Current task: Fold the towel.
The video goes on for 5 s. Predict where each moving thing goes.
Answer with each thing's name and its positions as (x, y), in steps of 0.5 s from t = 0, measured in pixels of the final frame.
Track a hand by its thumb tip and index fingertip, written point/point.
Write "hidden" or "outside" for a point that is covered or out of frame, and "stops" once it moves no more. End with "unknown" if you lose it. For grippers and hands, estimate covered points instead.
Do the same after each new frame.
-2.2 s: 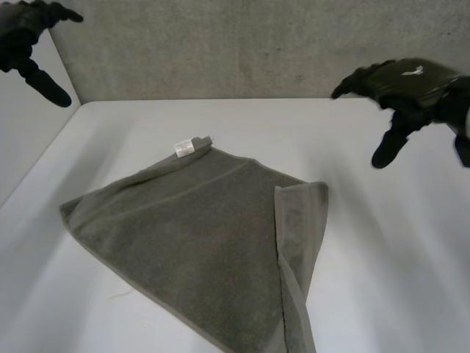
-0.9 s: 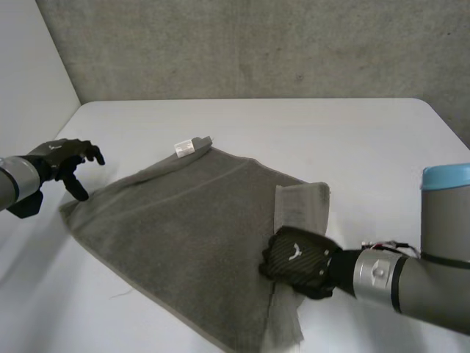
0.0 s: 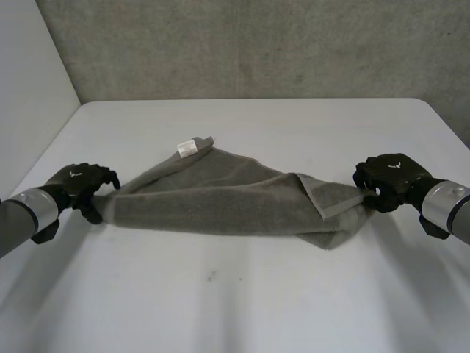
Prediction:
gray towel: (236, 200) (235, 197) (241, 221) (253, 105) (261, 102) (271, 185) (266, 192) (264, 193) (264, 192) (262, 190) (265, 194)
left hand: (98, 221)/(117, 187) (89, 194)/(99, 179) (88, 204)/(103, 192) (102, 80)/(111, 67) (110, 132)/(119, 118) (113, 186)/(124, 173) (90, 164)/(101, 152) (94, 180)/(104, 169) (96, 182)/(106, 171) (97, 184)/(107, 173) (98, 186)/(107, 176)
right hand: (366, 201)/(359, 186) (372, 193)/(364, 179) (403, 224)/(383, 209) (387, 82)/(379, 66) (385, 145)/(366, 123) (405, 235)/(373, 199) (396, 252)/(371, 195) (366, 263)/(349, 220) (367, 256)/(355, 214) (371, 238)/(356, 201) (371, 248)/(350, 212)

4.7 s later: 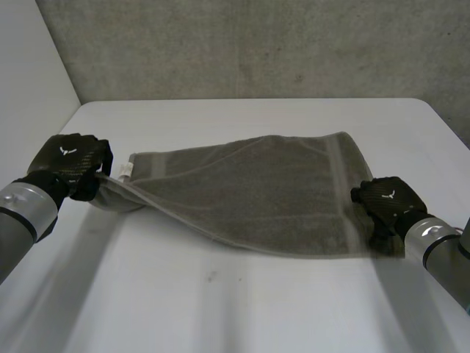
gray towel: (264, 193) (266, 195) (267, 193) (269, 215) (270, 236) (269, 235) (266, 219) (264, 206) (264, 206) (319, 210) (253, 215)
left hand: (98, 185)/(107, 174) (98, 187)/(107, 176) (98, 188)/(108, 178) (98, 223)/(109, 213) (98, 258)/(110, 248) (106, 247)/(121, 227) (119, 205)/(140, 168) (131, 175)/(155, 122) (136, 193)/(161, 131) (135, 199)/(160, 135) (132, 202)/(157, 138)
right hand: (375, 245)/(353, 199) (369, 250)/(347, 220) (380, 257)/(366, 231) (412, 270)/(396, 249) (444, 283)/(425, 267) (444, 256)/(424, 232) (423, 201)/(404, 163) (406, 171)/(389, 121) (409, 238)/(390, 196) (469, 190)/(462, 163) (236, 180)/(220, 159)

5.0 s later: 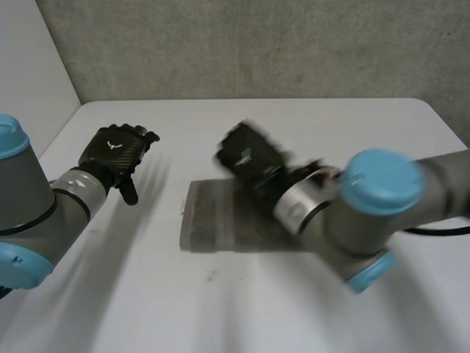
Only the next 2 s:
gray towel: (253, 215) (235, 217) (217, 219) stops
left hand: (132, 202)/(157, 138) (126, 197)/(146, 127) (120, 191)/(134, 115) (177, 226)/(187, 168) (174, 181)/(184, 113)
right hand: (236, 180)/(220, 159) (210, 212)/(187, 187) (184, 243)/(154, 215) (249, 235)/(223, 182) (297, 161)/(274, 95)

